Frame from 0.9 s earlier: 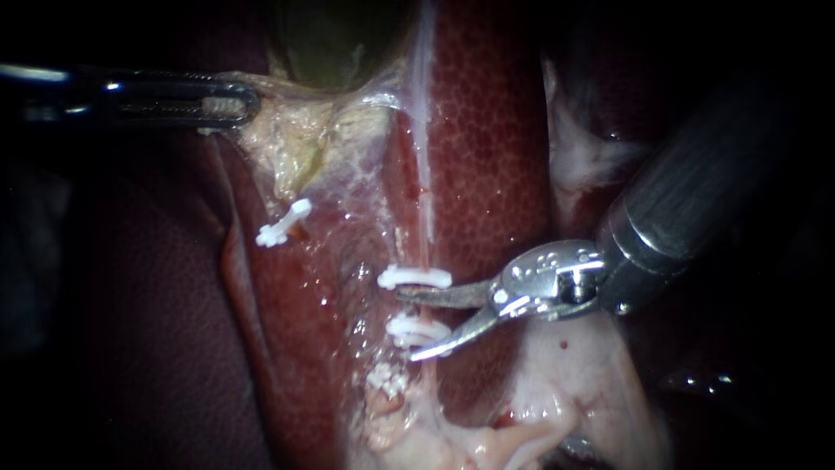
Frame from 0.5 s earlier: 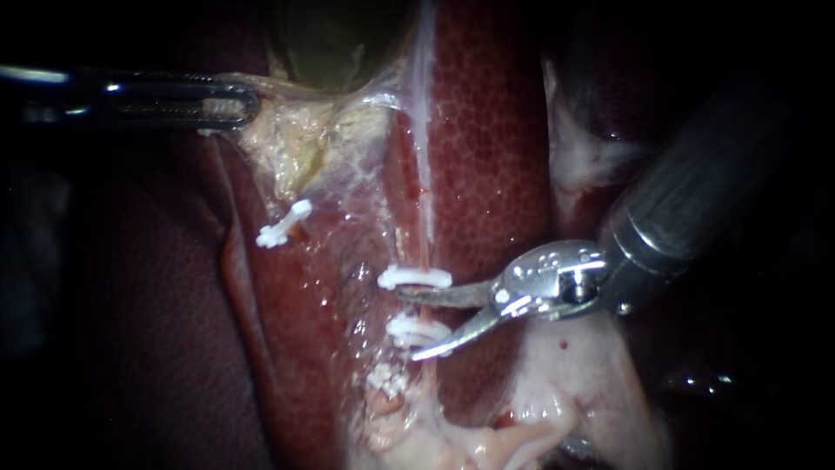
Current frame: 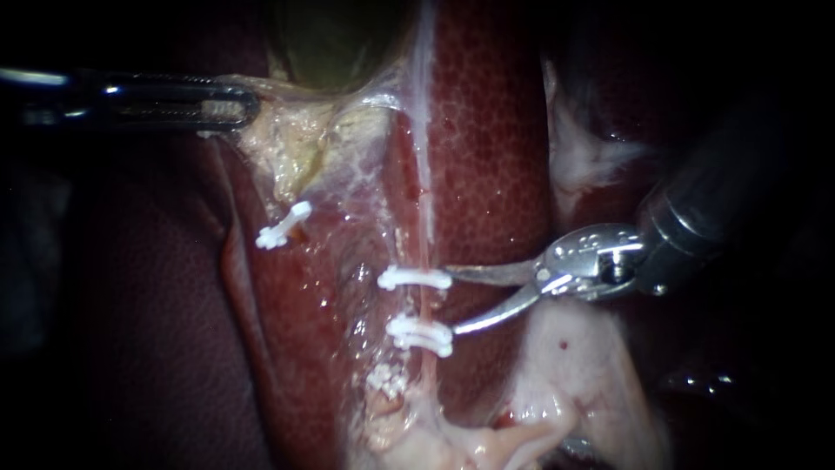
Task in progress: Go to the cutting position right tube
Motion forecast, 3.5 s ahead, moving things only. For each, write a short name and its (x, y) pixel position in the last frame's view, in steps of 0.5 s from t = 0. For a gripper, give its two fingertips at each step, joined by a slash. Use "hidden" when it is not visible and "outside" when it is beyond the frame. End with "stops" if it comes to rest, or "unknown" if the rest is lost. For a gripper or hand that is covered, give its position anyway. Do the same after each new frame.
thin pink tube: (420, 295) (420, 295) (420, 295) (419, 295) (414, 297) (410, 298) (407, 299) (403, 300)
white surgical clip: (415, 277) (415, 277) (415, 277) (411, 278) (405, 280) (400, 283) (396, 286) (393, 289)
pair of white surgical clips: (420, 334) (420, 334) (420, 334) (417, 336) (411, 339) (406, 343) stops
left gripper: (257, 102)/(253, 115) (257, 103)/(253, 116) (257, 104)/(253, 117) (258, 106)/(254, 119) (261, 108)/(257, 121) (264, 110)/(260, 123) stops
right gripper: (445, 269)/(450, 332) (462, 265)/(470, 321) (437, 281)/(446, 337) (428, 294)/(427, 343) (403, 302)/(407, 350) (380, 308)/(389, 355) (367, 309)/(376, 356) (354, 309)/(363, 356)

